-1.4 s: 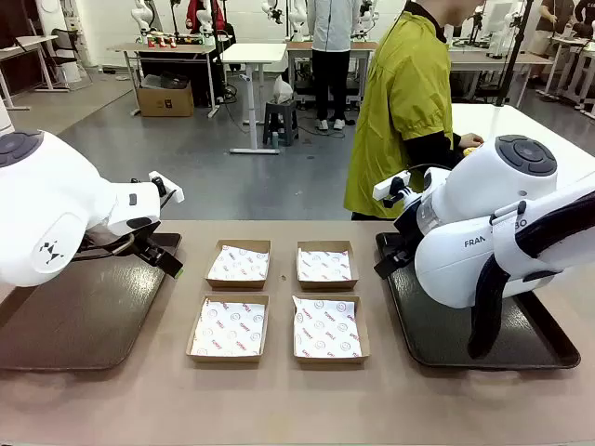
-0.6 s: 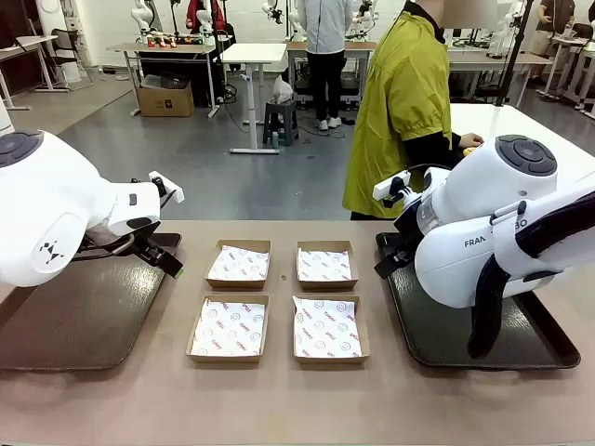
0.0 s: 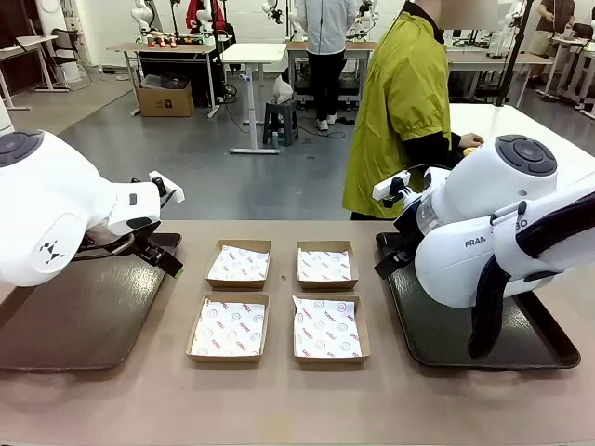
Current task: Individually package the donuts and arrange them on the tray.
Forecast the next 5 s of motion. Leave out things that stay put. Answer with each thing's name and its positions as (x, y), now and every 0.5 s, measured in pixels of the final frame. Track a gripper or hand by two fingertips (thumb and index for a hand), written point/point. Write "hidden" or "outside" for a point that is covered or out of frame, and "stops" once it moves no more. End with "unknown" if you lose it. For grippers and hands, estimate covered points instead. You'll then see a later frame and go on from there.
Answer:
yellow sprinkled donut: (477, 153) (470, 152) (462, 150) (450, 149) (417, 148) (384, 148) (339, 148) (318, 158) (317, 167) (305, 174) (298, 177)
dark donut with white drizzle: hidden hidden hidden hidden hidden (344, 144) (304, 145) (281, 154) (275, 164) (261, 172) (253, 176)
chocolate sprinkled donut: hidden hidden hidden hidden hidden (344, 157) (300, 158) (274, 169) (268, 183) (256, 194) (249, 200)
red glazed donut: hidden hidden hidden hidden hidden (380, 161) (337, 162) (313, 173) (314, 186) (305, 195) (298, 199)
small black serving tray: hidden hidden hidden hidden hidden (362, 159) (319, 160) (295, 171) (291, 183) (281, 192) (274, 196)
hand on the left: (482, 141)/(481, 147) outside outside outside outside (310, 148)/(304, 154) (269, 148)/(261, 154) (241, 158)/(233, 165) (229, 170)/(222, 179) (213, 180)/(206, 191) (205, 187)/(198, 198)
hand on the right: outside outside outside (452, 139)/(459, 142) (433, 149)/(440, 153) (414, 158)/(421, 163) (370, 161)/(378, 167) (352, 171)/(361, 177) (358, 180)/(366, 187) (350, 187)/(358, 194) (344, 190)/(352, 197)
robot's left gripper: (177, 273)/(147, 253) (160, 247)/(133, 224) (122, 246)/(100, 220) (134, 247)/(113, 228) (85, 222)/(94, 241) (53, 235)/(59, 270) (29, 238)/(30, 274) (26, 241)/(26, 277) stops
robot's right gripper: (411, 253)/(380, 274) (422, 232)/(390, 259) (471, 235)/(438, 272) (465, 236)/(428, 262) (513, 221)/(491, 199) (568, 230)/(583, 184) (586, 301)/outside (593, 304)/outside stops

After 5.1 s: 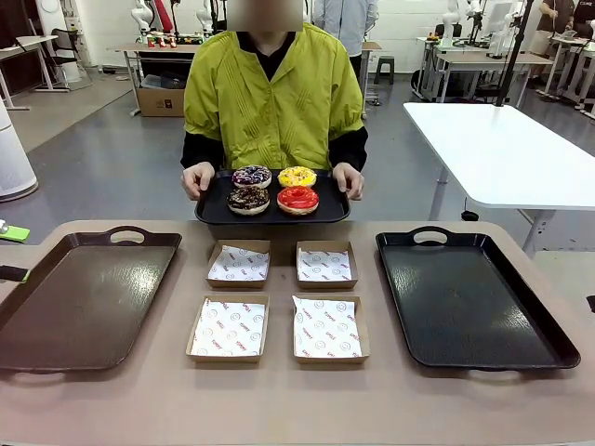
yellow sprinkled donut: (297, 177) (309, 173) (320, 169) (324, 166) stops
dark donut with white drizzle: (252, 177) (264, 172) (277, 167) (282, 165) (282, 164) stops
chocolate sprinkled donut: (248, 201) (262, 194) (275, 188) (280, 184) (281, 183) (283, 182) stops
red glazed donut: (297, 200) (310, 194) (321, 188) (326, 184) (326, 183) stops
small black serving tray: (272, 197) (285, 191) (298, 185) (303, 182) (303, 181) stops
hand on the left: (204, 188)/(197, 199) (218, 182)/(212, 192) (232, 177)/(227, 186) (238, 174)/(233, 182) (240, 173)/(234, 181) stops
hand on the right: (343, 190)/(351, 197) (350, 184)/(360, 192) (358, 178)/(369, 186) (360, 174)/(372, 182) (361, 173)/(372, 180) (363, 174)/(374, 180) (364, 173)/(374, 179) (362, 173)/(373, 178) (362, 173)/(373, 178) (362, 173)/(373, 178) outside
robot's right gripper: (592, 307)/outside (592, 307)/outside (592, 307)/outside (562, 285)/(573, 248) (440, 233)/(413, 201) (418, 257)/(376, 248) (413, 259)/(370, 252) (415, 258)/(373, 251) (403, 258)/(360, 254) (378, 254)/(339, 253) (363, 258)/(334, 257)

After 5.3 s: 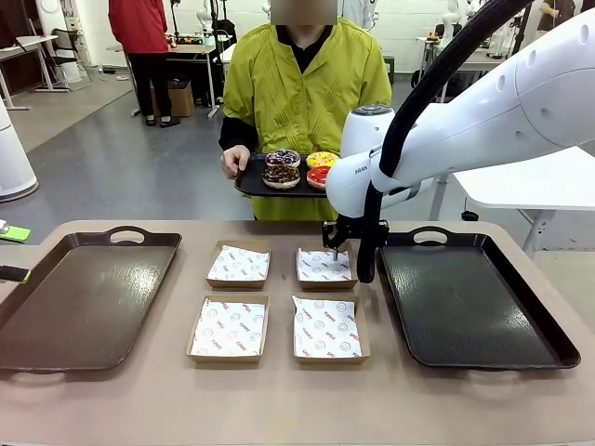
paper-lined cardboard box: (326, 265) (324, 265) (326, 258) (336, 240) (345, 222) (354, 210) (361, 208) (369, 207) stops
yellow sprinkled donut: (323, 162) (322, 159) (322, 158) (322, 158) (322, 158) (323, 156) (328, 151) (332, 147) (345, 172) (360, 204) (363, 210)
dark donut with white drizzle: (283, 159) (281, 157) (281, 156) (281, 157) (281, 157) (282, 158) (284, 159) (287, 160) (287, 163) (287, 166) (279, 172)
chocolate sprinkled donut: (281, 177) (280, 174) (279, 173) (279, 173) (279, 174) (280, 175) (284, 177) (288, 180) (289, 181) (291, 183) (281, 190)
hand on the left: (242, 168)/(234, 176) (241, 166)/(234, 173) (248, 162)/(243, 166) (265, 153)/(267, 153) (282, 144)/(291, 139) (297, 140)/(312, 133) (310, 145)/(329, 137) (323, 150)/(347, 140) (318, 153)/(342, 142) (310, 156)/(332, 142) (250, 175)/(250, 179)
robot's right gripper: (353, 261)/(347, 261) (354, 262)/(343, 261) (349, 262)/(348, 262) (346, 243)/(346, 242) (365, 200)/(364, 200) (398, 197)/(397, 197) stops

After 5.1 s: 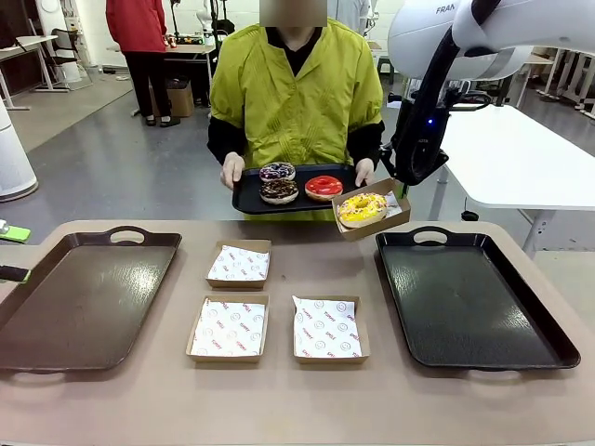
paper-lined cardboard box: (371, 209) (398, 209) (450, 226) (444, 243) (444, 243) (444, 243) (444, 243) (443, 245) (436, 247) (430, 250) (423, 253)
yellow sprinkled donut: (363, 210) (389, 210) (440, 227) (435, 243) (435, 243) (435, 243) (435, 243) (433, 245) (427, 247) (420, 249) (415, 253)
dark donut with white drizzle: (277, 173) (261, 172) (259, 174) (266, 168) (278, 164) (284, 162) stops
chocolate sprinkled donut: (279, 191) (262, 191) (260, 192) (267, 185) (279, 180) (286, 177) stops
red glazed donut: (324, 188) (308, 189) (306, 189) (314, 184) (324, 179) (331, 177) (331, 177) (332, 178) stops
small black serving tray: (300, 189) (285, 189) (283, 190) (290, 185) (302, 180) (309, 177) (309, 177) stops
hand on the left: (236, 179)/(231, 188) (219, 180)/(213, 188) (217, 182)/(210, 189) (225, 175)/(218, 182) (236, 170)/(231, 178) (244, 167)/(238, 176) stops
hand on the right: (358, 184)/(367, 187) (343, 187)/(352, 191) (342, 188)/(352, 191) (349, 184)/(358, 187) (359, 179)/(368, 182) (364, 177)/(374, 180) stops
robot's left gripper: (27, 241)/(27, 277) (43, 221)/(33, 251) (112, 186)/(77, 198) (176, 208)/(135, 209) (214, 235)/(175, 232) (230, 252)/(192, 252) (227, 247)/(190, 247) (223, 251)/(186, 251) (225, 257)/(188, 256) (228, 258)/(191, 258) (230, 261)/(194, 260)
robot's right gripper: (401, 197)/(400, 197) (434, 194)/(433, 194) (480, 219)/(480, 219) (473, 234)/(473, 234) (474, 233)/(473, 233) (474, 233)/(473, 233) (474, 233)/(473, 233) (472, 235)/(471, 235) (463, 240)/(462, 240) (458, 241)/(457, 241) (450, 246)/(450, 246)

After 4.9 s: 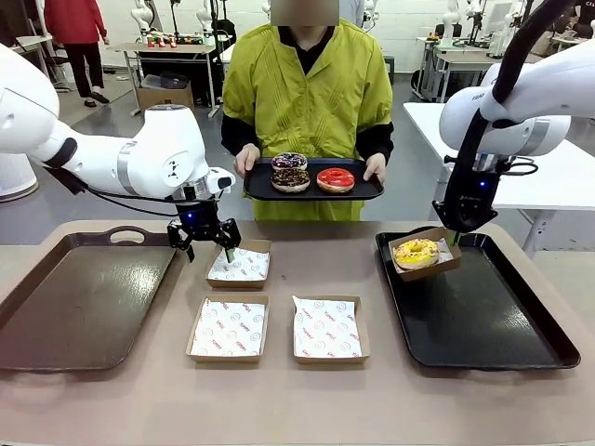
paper-lined cardboard box: (239, 264) (239, 264) (239, 264) (239, 264) (238, 264) (236, 255) (234, 245) (234, 232) (244, 219) stops
dark donut with white drizzle: (289, 163) (287, 163) (287, 163) (287, 162) (286, 161) (286, 161) (286, 161) (286, 161) (287, 161) (285, 156) (276, 164)
hand on the left: (249, 168)/(243, 177) (246, 168)/(240, 176) (246, 168)/(240, 176) (246, 167)/(240, 175) (246, 167)/(240, 174) (246, 166)/(240, 173) (246, 166)/(239, 173) (246, 165)/(239, 172) (263, 163)/(263, 165) (282, 161)/(298, 152) (267, 164)/(294, 162)
robot's left gripper: (229, 260)/(193, 260) (230, 261)/(194, 260) (230, 265)/(194, 263) (216, 267)/(211, 267) (214, 265)/(210, 265) (213, 264)/(212, 264) (205, 258)/(205, 258) (204, 228)/(204, 228) (216, 210)/(215, 210) stops
robot's right gripper: (452, 245)/(452, 245) (446, 244)/(446, 244) (443, 244)/(442, 244) (459, 242)/(425, 239) (456, 243)/(427, 241) (463, 241)/(424, 238) (472, 240)/(435, 230) (552, 235)/(526, 208) (586, 247)/(577, 210) (584, 265)/(581, 225) (584, 265)/(582, 225)

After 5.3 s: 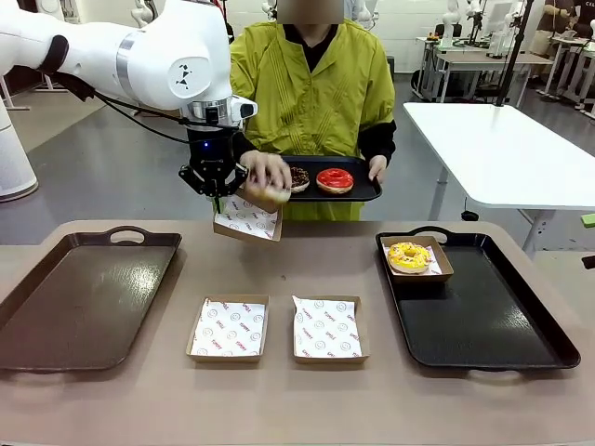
paper-lined cardboard box: (248, 217) (248, 220) (248, 219) (248, 219) (248, 219) (233, 208) (163, 202) (135, 227) (136, 230) (125, 233) (115, 235)
dark donut with white drizzle: (269, 190) (253, 221) (253, 221) (253, 221) (253, 221) (239, 209) (170, 205) (142, 230) (143, 233) (134, 235) (125, 238)
chocolate sprinkled donut: (290, 180) (293, 180) (290, 182) (273, 183) (268, 186) (269, 184) (277, 180) (280, 179) stops
red glazed donut: (335, 180) (337, 180) (334, 183) (318, 185) (313, 186) (314, 184) (322, 181) (326, 180) stops
small black serving tray: (312, 179) (315, 178) (312, 181) (296, 183) (291, 185) (292, 183) (299, 180) (302, 179) stops
hand on the left: (254, 185)/(289, 189) (230, 216)/(277, 222) (249, 165)/(257, 161) (237, 161)/(232, 172) (232, 165)/(225, 176) (226, 174)/(219, 180) (232, 172)/(227, 180) (236, 171)/(231, 178) stops
hand on the right: (371, 178)/(379, 183) (373, 177)/(381, 181) (369, 180)/(377, 184) (355, 184)/(363, 188) (350, 184)/(359, 189) (351, 182)/(360, 186) (359, 179)/(368, 183) (361, 177)/(371, 182) stops
robot's left gripper: (219, 210)/(219, 210) (219, 210)/(219, 210) (219, 210)/(219, 210) (219, 210)/(219, 210) (219, 210)/(219, 210) (204, 198)/(204, 198) (129, 190)/(128, 190) (105, 220)/(104, 220) (107, 222)/(107, 222) (107, 222)/(107, 222) (86, 228)/(86, 228)
robot's right gripper: (584, 265)/(582, 225) (584, 265)/(582, 225) (584, 265)/(582, 225) (584, 265)/(582, 225) (584, 265)/(582, 225) (558, 252)/(544, 218) (474, 219)/(442, 197) (418, 244)/(380, 233) (414, 245)/(377, 235) (414, 245)/(377, 235) (399, 263)/(355, 260)

